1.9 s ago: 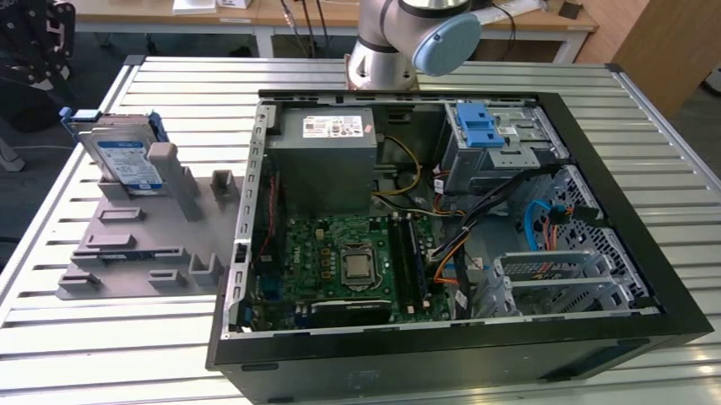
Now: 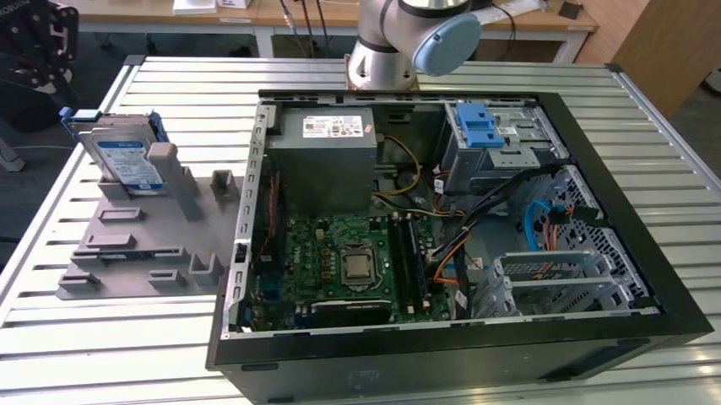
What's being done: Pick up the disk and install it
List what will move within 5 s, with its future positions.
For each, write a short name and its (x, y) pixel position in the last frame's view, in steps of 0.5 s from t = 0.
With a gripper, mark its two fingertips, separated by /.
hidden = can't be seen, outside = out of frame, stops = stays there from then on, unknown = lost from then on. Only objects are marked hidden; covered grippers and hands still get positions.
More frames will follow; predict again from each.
gripper: (71, 107)/(71, 107) (75, 107)/(74, 108) (76, 109)/(76, 110) (77, 111)/(77, 111) (79, 111)/(78, 111) (82, 107)/(82, 107) (86, 104)/(80, 112) (95, 103)/(81, 128) (98, 107)/(82, 132) (99, 113)/(83, 137) (102, 118)/(87, 143)

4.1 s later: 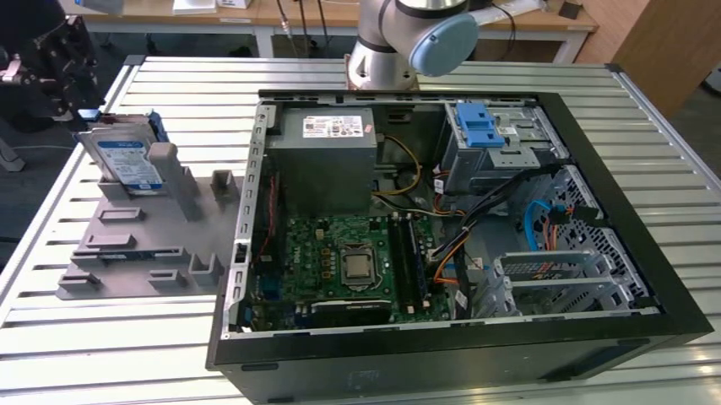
gripper: (98, 108)/(82, 133) (99, 114)/(84, 138) (103, 119)/(88, 144) (105, 124)/(90, 149) (107, 128)/(92, 153) (106, 131)/(94, 152) (105, 129)/(93, 150) (106, 131)/(94, 151) (105, 133)/(95, 150) stops

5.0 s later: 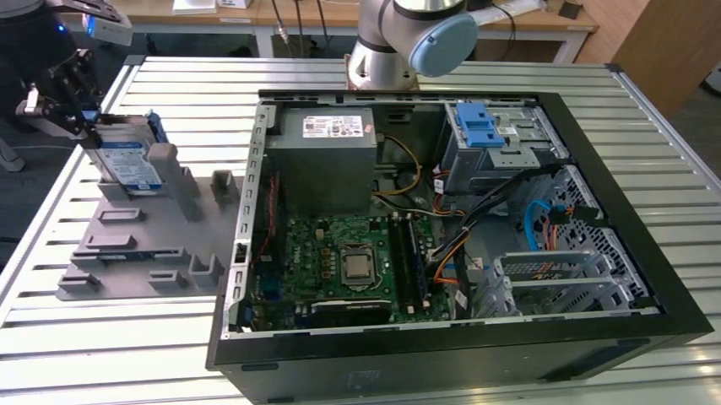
gripper: (103, 136)/(95, 150) (103, 136)/(95, 151) (104, 136)/(95, 151) (102, 135)/(94, 149) (100, 132)/(92, 145) (99, 130)/(91, 143) (97, 128)/(90, 142) (96, 127)/(89, 140) stops

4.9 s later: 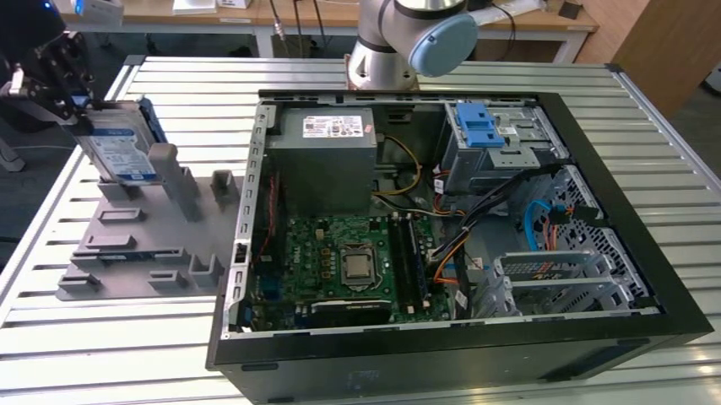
hard drive in blue caddy: (118, 145) (118, 144) (117, 143) (117, 141) (116, 140) (115, 139) (114, 137) (114, 136) stops
gripper: (94, 123)/(86, 137) (93, 122)/(85, 135) (92, 120)/(84, 134) (91, 119)/(83, 132) (90, 117)/(82, 130) (89, 115)/(80, 128) (87, 113)/(79, 126) (86, 111)/(78, 124) stops

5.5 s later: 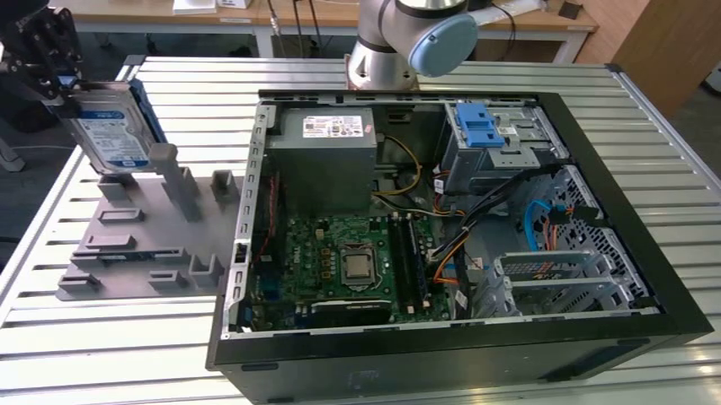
hard drive in blue caddy: (112, 130) (111, 129) (110, 127) (109, 126) (108, 125) (108, 124) (107, 122) (106, 121) (105, 120) stops
gripper: (83, 106)/(74, 119) (82, 104)/(73, 118) (81, 103)/(72, 116) (80, 101)/(71, 115) (79, 100)/(70, 113) (78, 98)/(69, 112) (77, 97)/(68, 110) (76, 95)/(67, 109) (75, 94)/(65, 107) (73, 91)/(64, 104) (72, 88)/(62, 102)

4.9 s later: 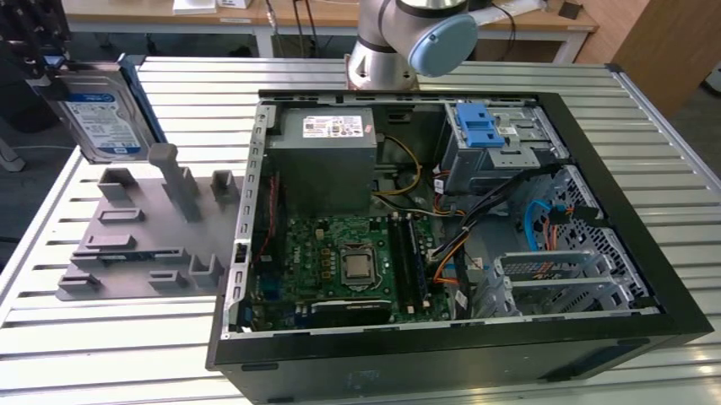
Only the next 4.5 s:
hard drive in blue caddy: (104, 116) (102, 113) (101, 111) (99, 108) (97, 105) (96, 102) (94, 100) (93, 97) stops
gripper: (72, 89)/(62, 102) (70, 86)/(60, 99) (68, 83)/(58, 96) (66, 79)/(56, 93) (64, 77)/(54, 90) (62, 74)/(52, 87) (60, 71)/(50, 84) (59, 68)/(48, 81) (57, 65)/(46, 78) (55, 62)/(44, 76)

